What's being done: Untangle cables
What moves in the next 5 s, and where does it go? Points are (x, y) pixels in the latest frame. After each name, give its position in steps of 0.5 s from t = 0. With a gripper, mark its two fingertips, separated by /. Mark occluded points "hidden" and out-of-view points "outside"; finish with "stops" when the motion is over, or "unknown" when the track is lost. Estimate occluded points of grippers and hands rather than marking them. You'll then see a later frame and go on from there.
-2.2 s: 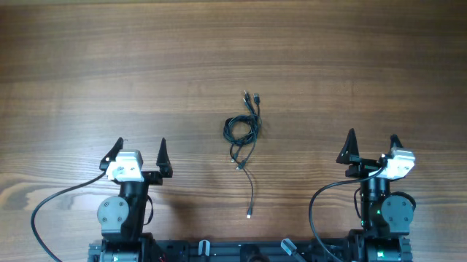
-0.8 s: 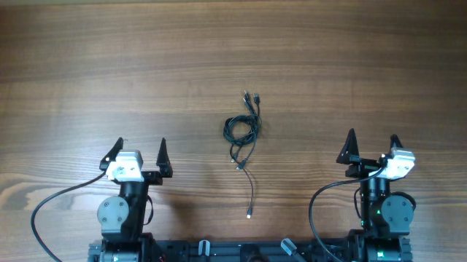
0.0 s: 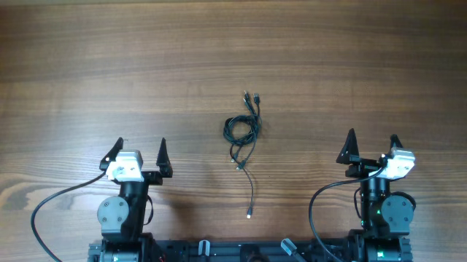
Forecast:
robot's left gripper: (122, 138)/(162, 139) (122, 138)/(162, 139) (122, 138)/(162, 139) (122, 138)/(162, 139) (115, 132)/(157, 133) (116, 134)/(154, 131) (98, 126)/(139, 124) (115, 74)/(158, 82) (170, 97)/(197, 88) (218, 122)/(220, 121) (218, 128)/(220, 128)

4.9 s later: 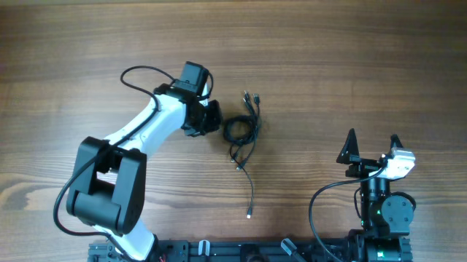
black cable bundle: (244, 133) (244, 133) (244, 133) (242, 134) (218, 127) (220, 128) (220, 129) (221, 129) (223, 129) stops
robot's left gripper: (217, 127)/(218, 127) (224, 130)/(229, 128) (223, 135)/(231, 134) (226, 133)/(227, 133) (200, 122)/(203, 121) (202, 123)/(208, 123) (197, 121)/(205, 119) (201, 124)/(202, 124) (206, 124)/(208, 124) stops
robot's right gripper: (352, 130)/(392, 135) (352, 130)/(392, 135) (366, 124)/(408, 131) (346, 129)/(389, 122) (317, 76)/(350, 60) (290, 77)/(301, 97) (265, 95)/(281, 115) (259, 111)/(259, 111) (249, 114)/(250, 114) (230, 120)/(245, 123) (236, 122)/(237, 122)

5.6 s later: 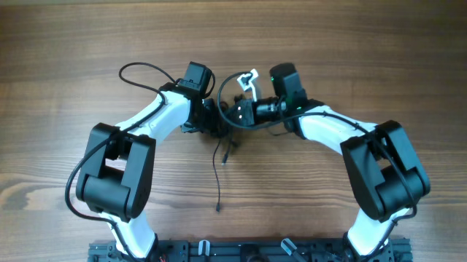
black cable bundle: (228, 127) (232, 128) (236, 129) (240, 128) (242, 128) (242, 128) (241, 128) (240, 128) (241, 128) (238, 128) (233, 129)
robot's left gripper: (206, 124)/(210, 123) (209, 124)/(213, 123) (195, 102)/(205, 98) (211, 134)/(225, 128) (224, 147)/(241, 142) (215, 143)/(235, 132) (226, 147)/(228, 145) (178, 144)/(191, 128) (210, 156)/(223, 142) (223, 146)/(225, 144) (168, 118)/(168, 117)
robot's right gripper: (221, 118)/(221, 118) (239, 103)/(240, 103) (248, 116)/(248, 116) (252, 115)/(252, 115) stops

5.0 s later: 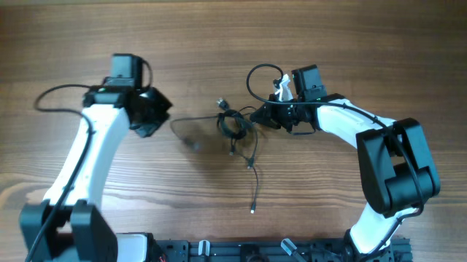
black cable bundle: (233, 129) (236, 133) (229, 130) (230, 130) (232, 131) (236, 134) (233, 132) (217, 124) (218, 129) (219, 135) (218, 134)
robot's left gripper: (168, 118)/(168, 117) (149, 127)/(163, 112) (196, 129)/(214, 120) (215, 126)/(223, 123) (219, 122)/(219, 122) (227, 122)/(227, 122) (230, 113)/(230, 113) (209, 106)/(209, 106) (221, 126)/(221, 126) (226, 123)/(226, 123) (227, 116)/(227, 116)
robot's right gripper: (252, 118)/(253, 118) (252, 113)/(252, 114) (241, 110)/(241, 110) (241, 111)/(241, 111) (241, 111)/(243, 113) (245, 106)/(252, 110) (245, 117)/(251, 122) (240, 124)/(244, 126) (240, 107)/(248, 110) (232, 128)/(236, 128) (228, 136)/(232, 135)

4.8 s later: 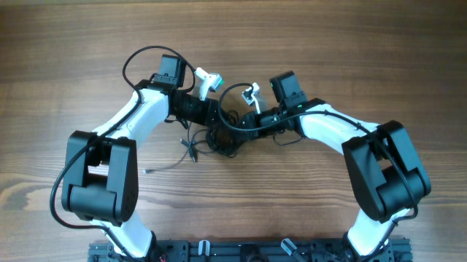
black cable bundle: (219, 138) (217, 127) (214, 116) (211, 119) (211, 120) (212, 120) (213, 120) (218, 121) (223, 110) (226, 98) (228, 102)
robot's left gripper: (227, 117)/(227, 117) (227, 115)/(227, 115) (217, 94)/(217, 94) (189, 75)/(192, 74) (205, 89)/(224, 86) (190, 88)/(216, 87) (194, 98)/(218, 97) (220, 106)/(222, 106) (222, 84)/(222, 84) (208, 74)/(208, 74) (123, 68)/(138, 67)
robot's right gripper: (230, 134)/(233, 133) (229, 135)/(230, 135) (231, 130)/(231, 130) (231, 128)/(231, 128) (222, 125)/(237, 124) (223, 125)/(237, 124) (223, 125)/(237, 124) (225, 125)/(240, 125) (230, 119)/(237, 120) (226, 99)/(233, 100) (253, 102)/(262, 106)

